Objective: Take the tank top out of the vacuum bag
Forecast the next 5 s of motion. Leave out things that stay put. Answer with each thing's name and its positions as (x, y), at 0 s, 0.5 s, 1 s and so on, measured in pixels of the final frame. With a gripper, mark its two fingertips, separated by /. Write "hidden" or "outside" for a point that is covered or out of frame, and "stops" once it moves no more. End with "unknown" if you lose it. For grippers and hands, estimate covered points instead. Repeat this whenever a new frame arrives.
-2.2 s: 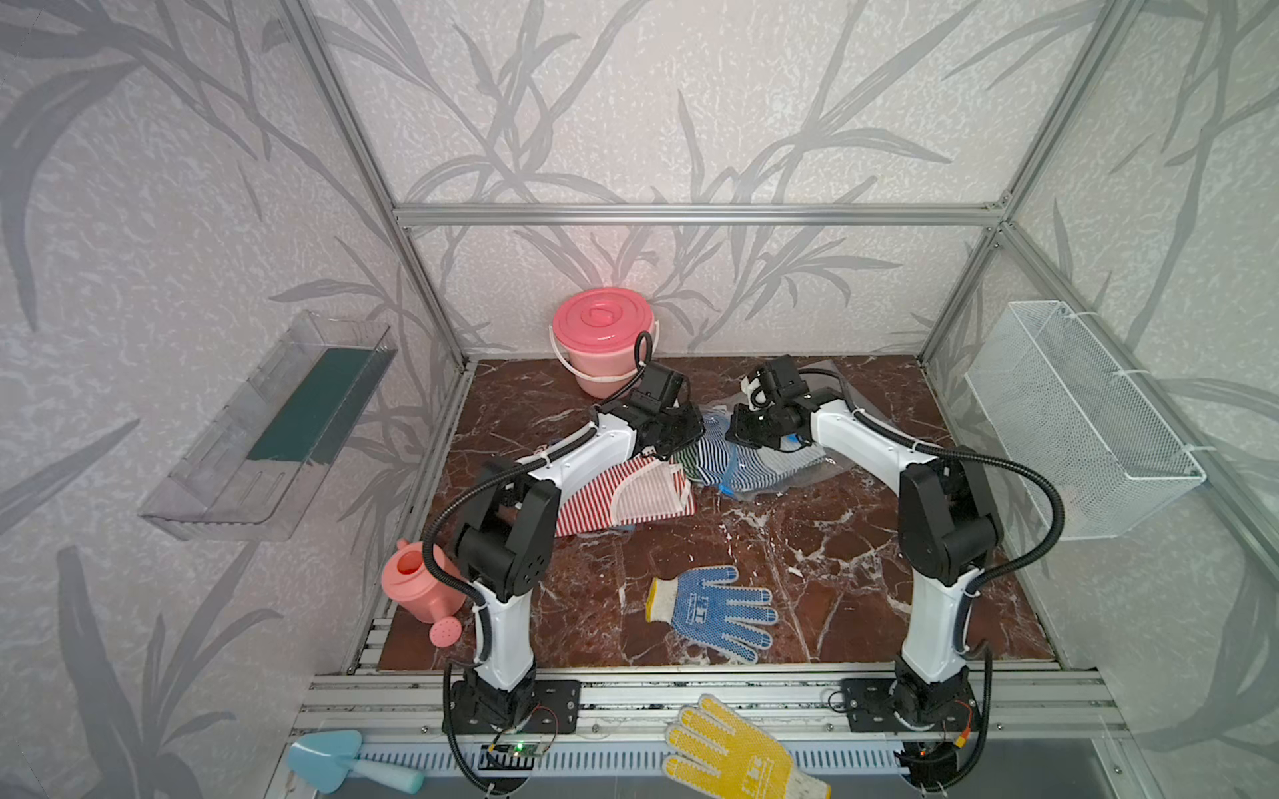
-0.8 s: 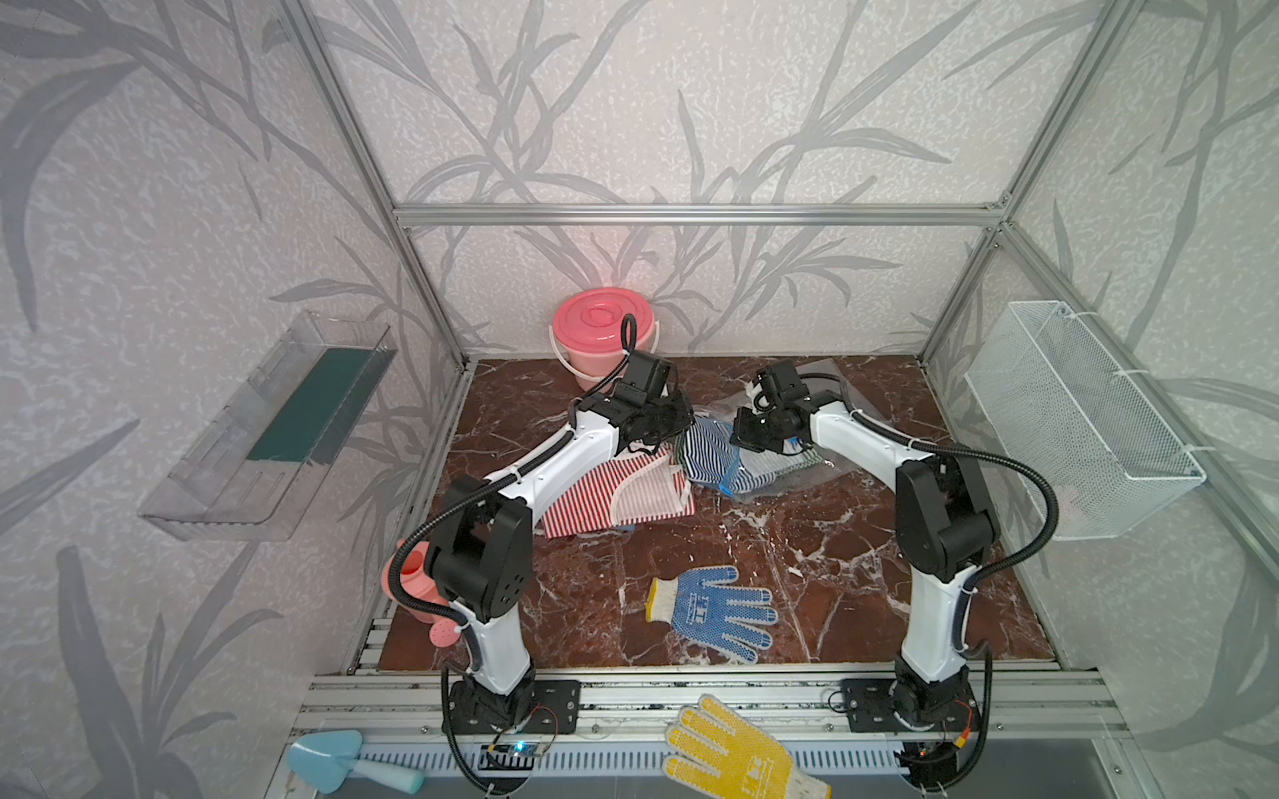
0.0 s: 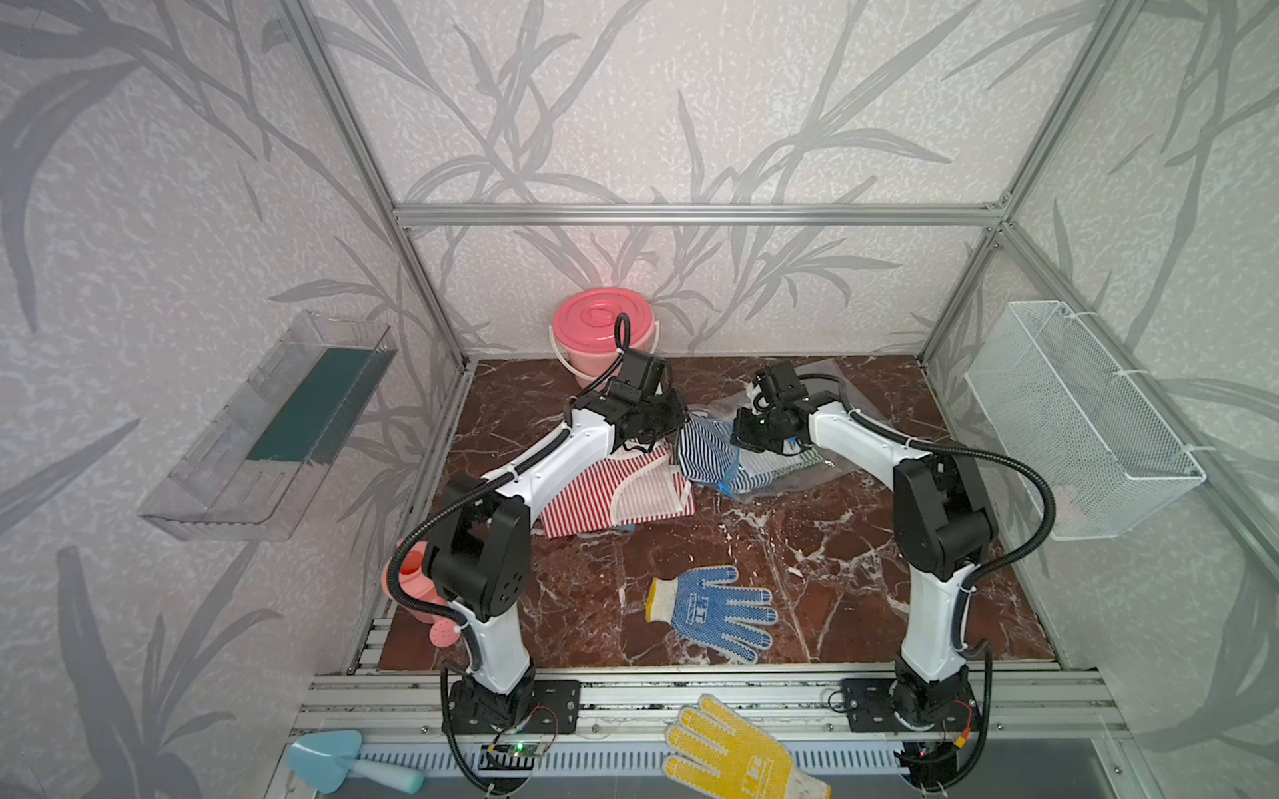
navy and white striped tank top: (729, 453) (727, 453) (721, 453) (713, 453) (707, 453) (695, 453) (682, 452) (669, 451) (661, 452) (658, 455) (649, 461)
robot's left gripper: (685, 417)/(685, 417) (686, 413)/(686, 413) (679, 416)/(679, 416) (667, 419)/(667, 419) (658, 420)/(658, 420) (642, 420)/(642, 420) (631, 413)/(631, 413) (619, 412)/(619, 412) (615, 406)/(615, 406) (606, 416)/(606, 416) (583, 452)/(583, 452)

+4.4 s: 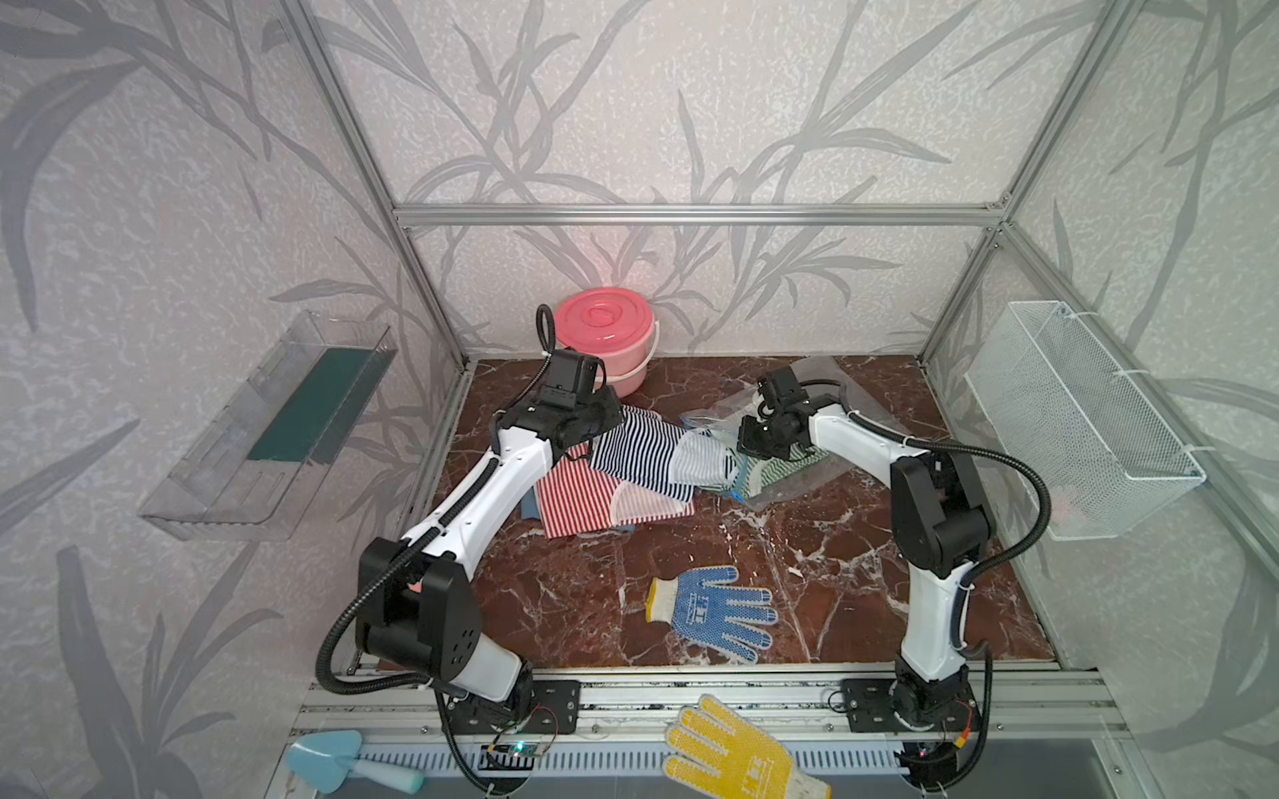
navy and white striped tank top: (659, 453) (650, 460) (641, 466) (629, 469) (618, 471) stops
robot's left gripper: (610, 410)/(610, 410) (584, 445)/(584, 445) (578, 463)/(578, 463) (568, 462)/(568, 462) (555, 456)/(555, 456) (545, 456)/(546, 456) (508, 490)/(547, 470) (520, 529)/(552, 508) (533, 520)/(556, 502) (541, 514)/(553, 505) (549, 503)/(549, 503)

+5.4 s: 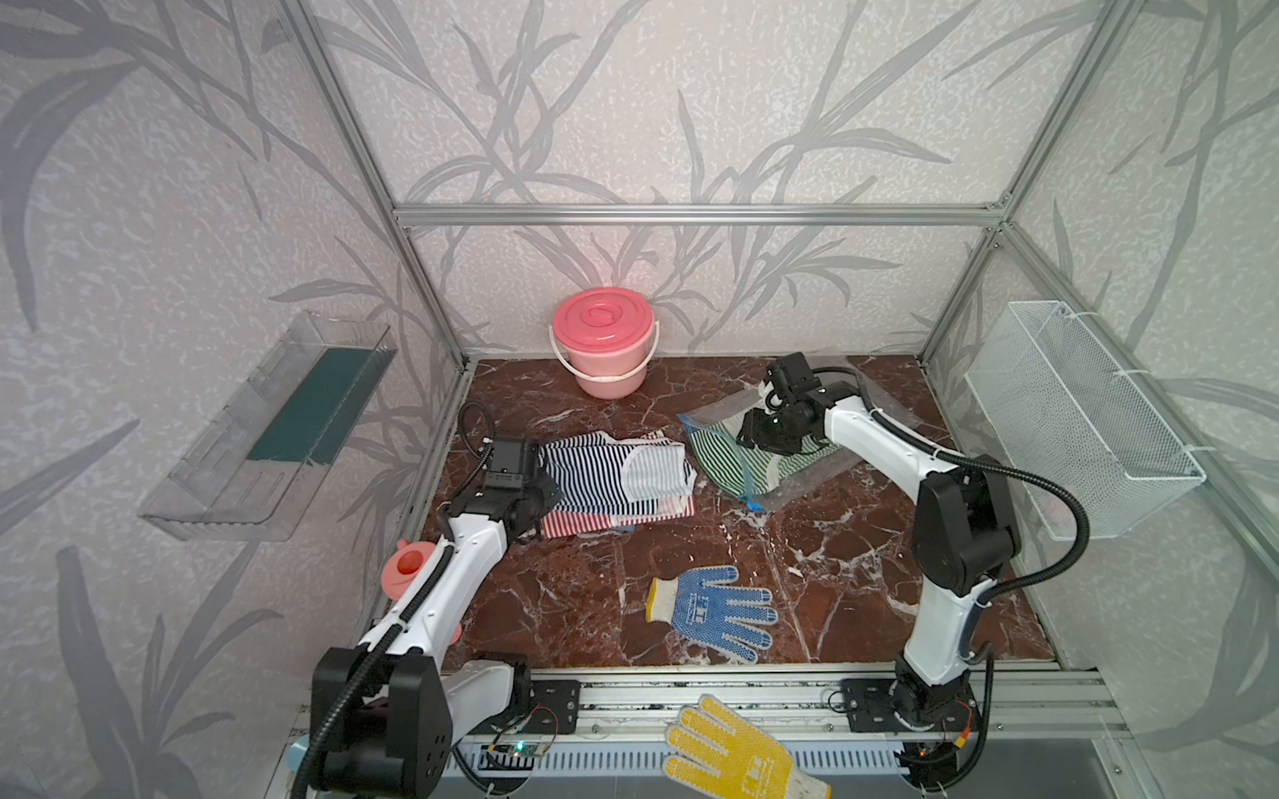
robot's left gripper: (541, 498)/(541, 498) (540, 535)/(540, 535) (536, 547)/(557, 532) (524, 484)/(546, 466) (523, 481)/(538, 464) (534, 470)/(534, 470) (532, 450)/(532, 450) (534, 421)/(534, 421) (522, 429)/(542, 414) (550, 418)/(577, 401) (580, 445)/(605, 427)
robot's right gripper: (736, 439)/(757, 444) (733, 429)/(756, 434) (731, 429)/(755, 433) (729, 431)/(752, 435) (729, 432)/(751, 435) (729, 432)/(750, 435) (730, 433)/(750, 436) (730, 433)/(750, 436) (722, 445)/(747, 447) (714, 459)/(740, 458) (723, 458)/(741, 458)

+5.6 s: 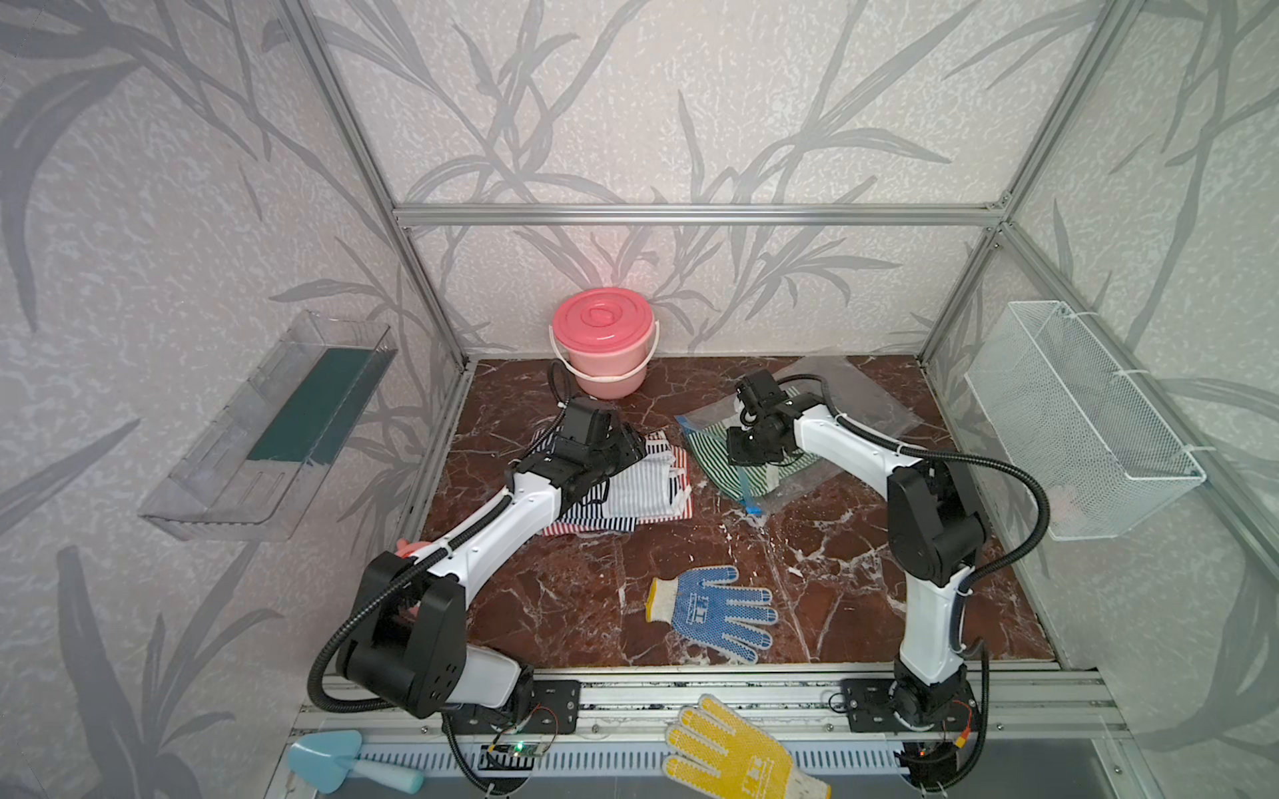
robot's left gripper: (619, 454)/(643, 439) (637, 462)/(661, 448) (663, 463)/(685, 451) (663, 463)/(686, 452) (664, 460)/(686, 449) (678, 462)/(698, 451) (687, 469)/(705, 459) (690, 475)/(709, 465) (693, 473)/(710, 465) (696, 470)/(712, 462) (699, 465)/(715, 458)

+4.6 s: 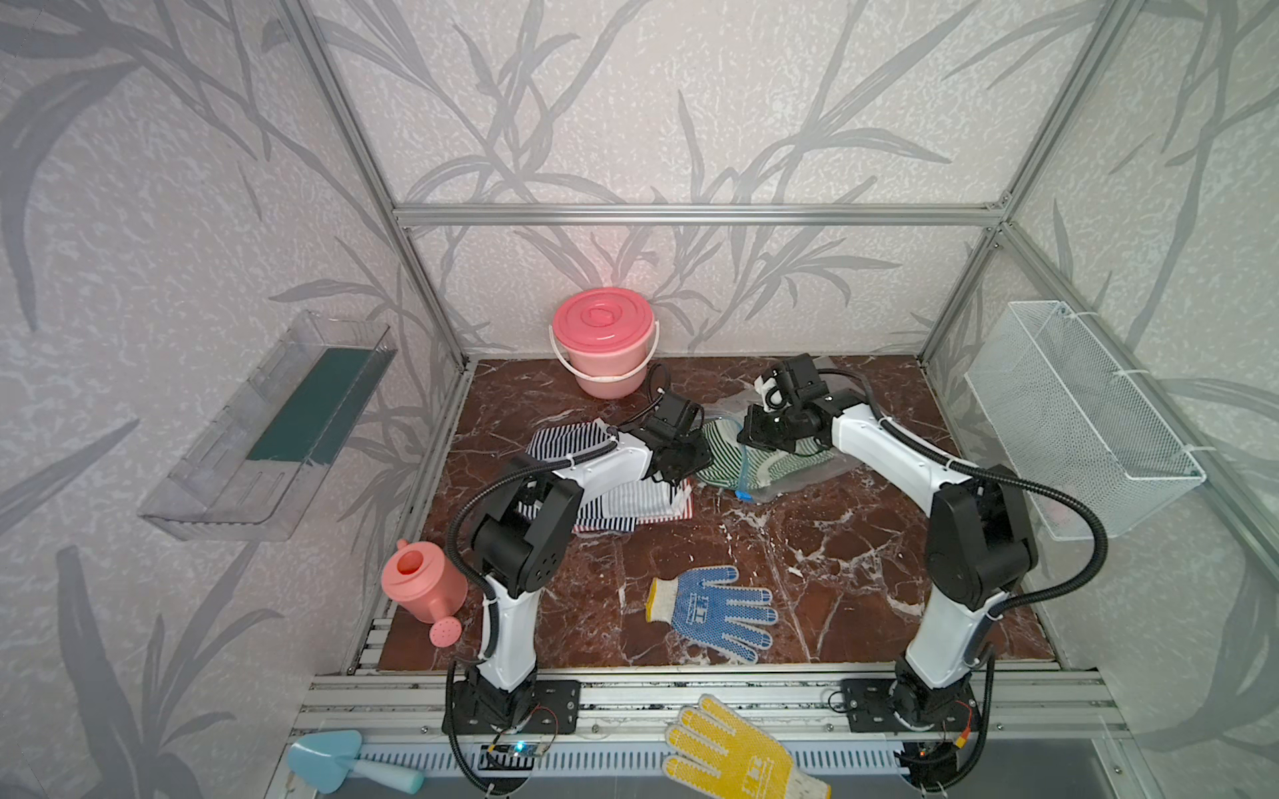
green and white striped tank top: (759, 453) (759, 453) (766, 455) (771, 457) (771, 458) (770, 460) (767, 461) (757, 463) (743, 463) (720, 457) (700, 449)
robot's left gripper: (698, 466)/(714, 458) (699, 467)/(714, 459) (695, 478)/(711, 471) (705, 477)/(708, 475) (709, 475)/(709, 475) (711, 467)/(711, 467) (709, 457)/(709, 457) (702, 443)/(702, 443) (689, 434)/(689, 434) (672, 416)/(672, 416) (658, 409)/(658, 409)

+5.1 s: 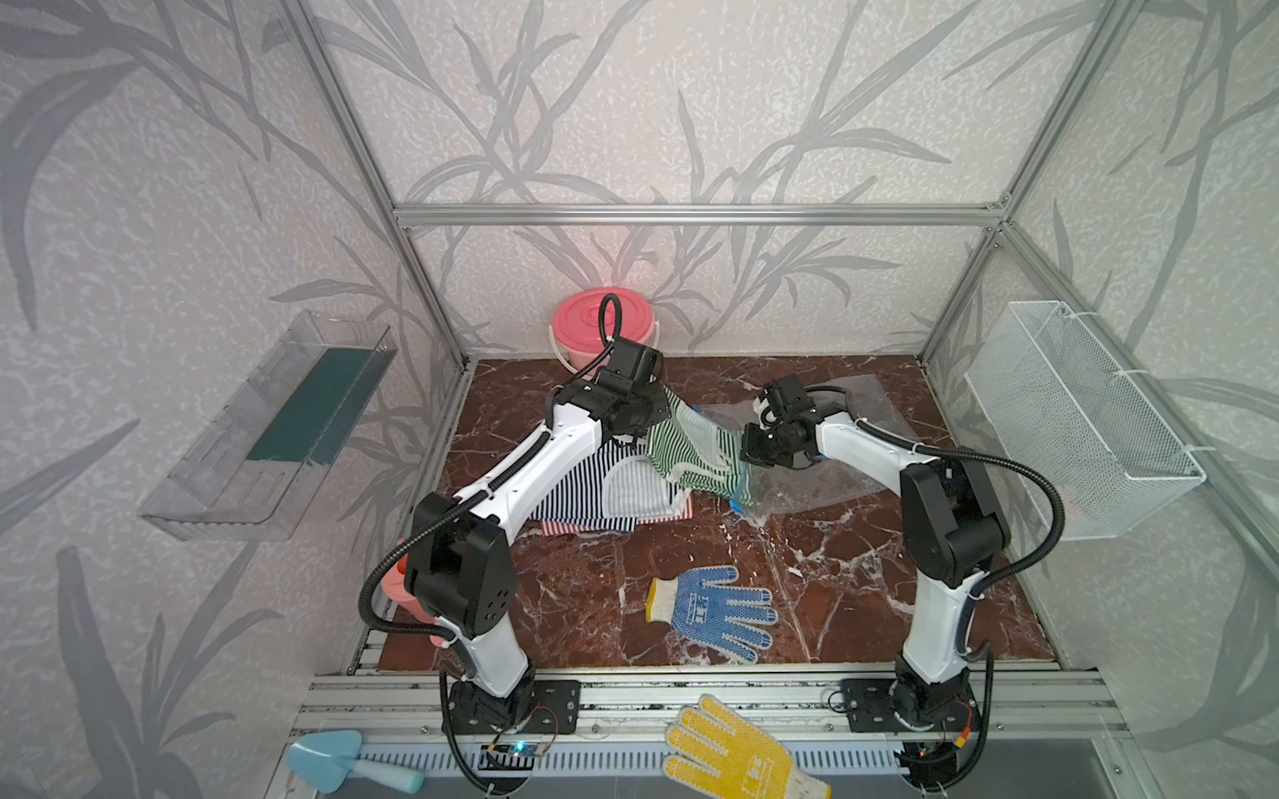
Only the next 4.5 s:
green and white striped tank top: (695, 447) (668, 441) (646, 449) (624, 457) (610, 465) (603, 470) stops
robot's left gripper: (653, 408)/(653, 408) (623, 409)/(623, 409) (597, 403)/(597, 403) (568, 411)/(568, 411) (537, 456)/(537, 456) (528, 479)/(528, 479) (498, 459)/(524, 446) (466, 463)/(504, 446) (482, 469)/(529, 454) (499, 480)/(546, 470)
robot's right gripper: (739, 455)/(740, 455) (739, 451)/(739, 451) (740, 451)/(740, 451) (738, 448)/(738, 448) (738, 446)/(738, 446) (733, 450)/(733, 450) (708, 437)/(746, 444) (745, 423)/(787, 425) (792, 427)/(842, 427) (820, 457)/(872, 456)

